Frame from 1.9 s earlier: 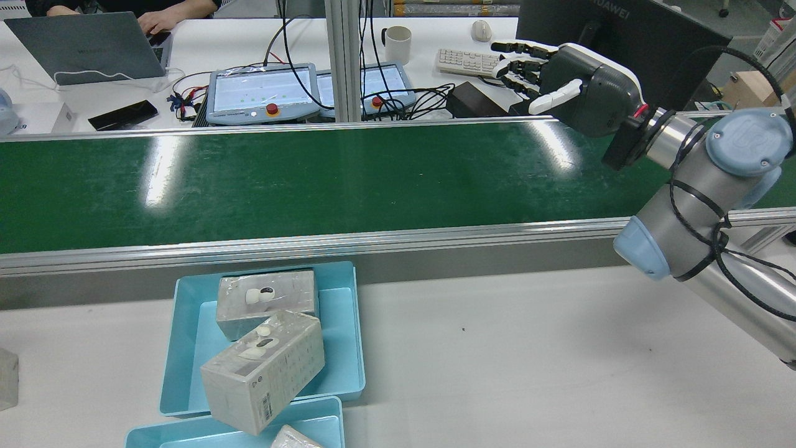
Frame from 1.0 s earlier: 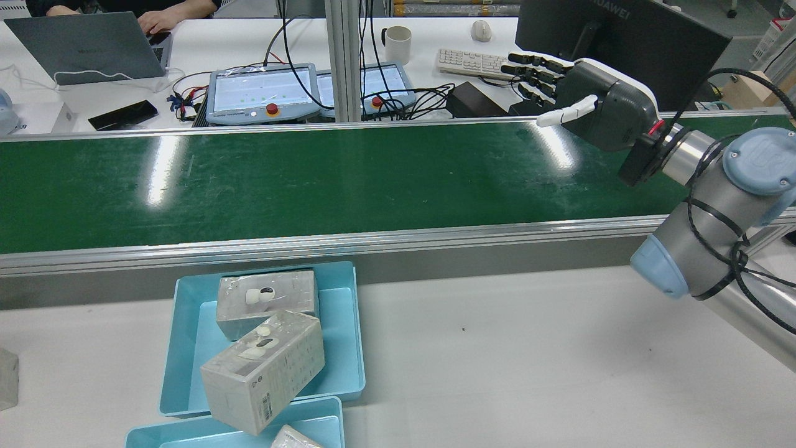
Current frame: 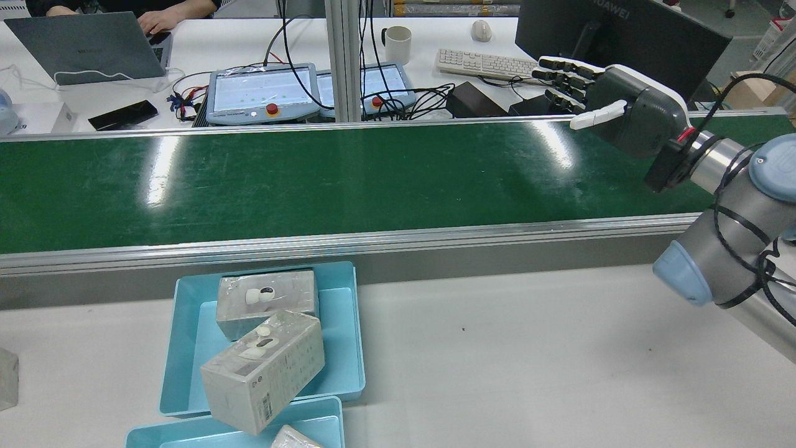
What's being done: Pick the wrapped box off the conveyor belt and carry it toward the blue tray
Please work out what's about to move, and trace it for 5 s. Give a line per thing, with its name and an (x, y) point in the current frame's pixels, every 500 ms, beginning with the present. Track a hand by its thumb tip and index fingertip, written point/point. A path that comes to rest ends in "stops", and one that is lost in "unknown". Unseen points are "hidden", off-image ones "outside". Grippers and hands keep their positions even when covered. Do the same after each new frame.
plastic-wrapped white box: hidden hidden (4, 182) (9, 175) (15, 169) (21, 162) (34, 159) (47, 157) (61, 155) (77, 154) (96, 153)
five-fingered robot hand: (572, 124)/(540, 62) (608, 82)/(569, 35) (612, 71)/(577, 24) (616, 77)/(575, 25) (621, 84)/(574, 26) (625, 91)/(572, 27) (633, 92)/(578, 29) (640, 93)/(583, 30) (592, 85)/(546, 28) (524, 96)/(490, 44) (455, 126)/(431, 73)

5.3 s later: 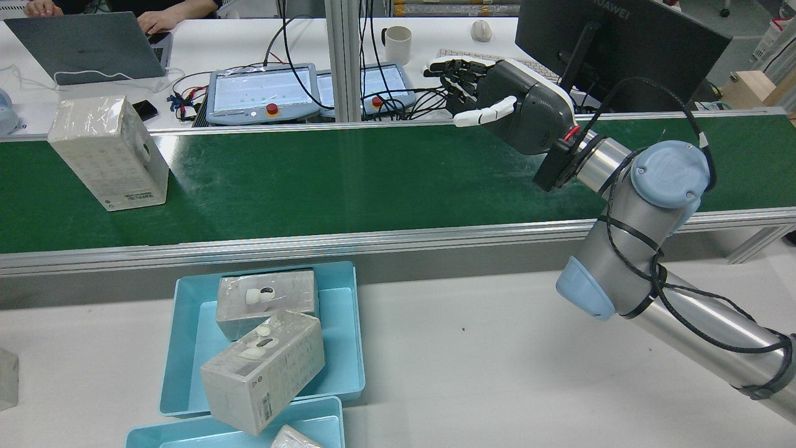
plastic-wrapped white box: (109, 153) (129, 152) (149, 151) (169, 151) (188, 150) (208, 149) (227, 148) (246, 147) (265, 146) (284, 145) (302, 144)
five-fingered robot hand: (455, 121)/(429, 67) (455, 123)/(430, 68) (455, 125)/(431, 68) (455, 127)/(432, 68) (457, 128)/(432, 70) (459, 128)/(433, 71) (459, 128)/(434, 71) (454, 130)/(431, 74) (444, 140)/(424, 83) (443, 143)/(428, 86) (451, 140)/(438, 84)

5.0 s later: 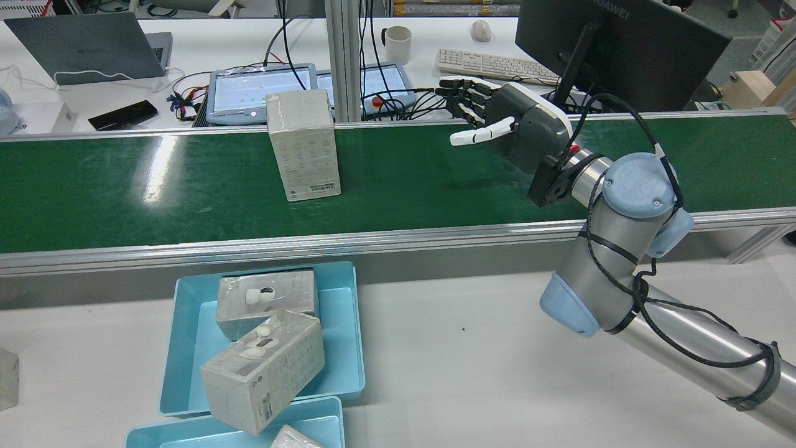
plastic-wrapped white box: (303, 144) (322, 143) (341, 143) (360, 142) (378, 141) (396, 140) (414, 139) (430, 138) (398, 136) (398, 136) (355, 181)
five-fingered robot hand: (451, 139)/(439, 83) (448, 133)/(433, 76) (460, 130)/(445, 71) (472, 127)/(456, 66) (481, 126)/(463, 66) (474, 124)/(455, 69) (449, 130)/(434, 76) (427, 151)/(420, 99) (392, 157)/(384, 106) (398, 144)/(389, 87) (354, 190)/(345, 117)

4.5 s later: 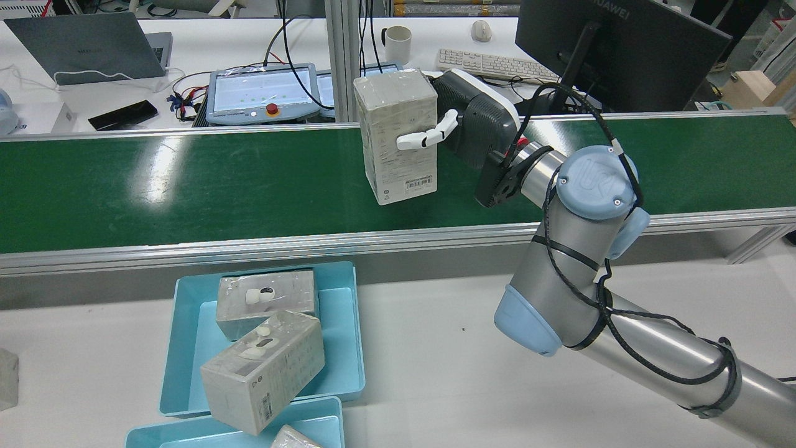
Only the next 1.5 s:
plastic-wrapped white box: (398, 136) (352, 184) (306, 232) (269, 271)
five-fingered robot hand: (398, 143)/(389, 86) (351, 193)/(342, 119) (304, 242)/(296, 152) (266, 283)/(257, 179)

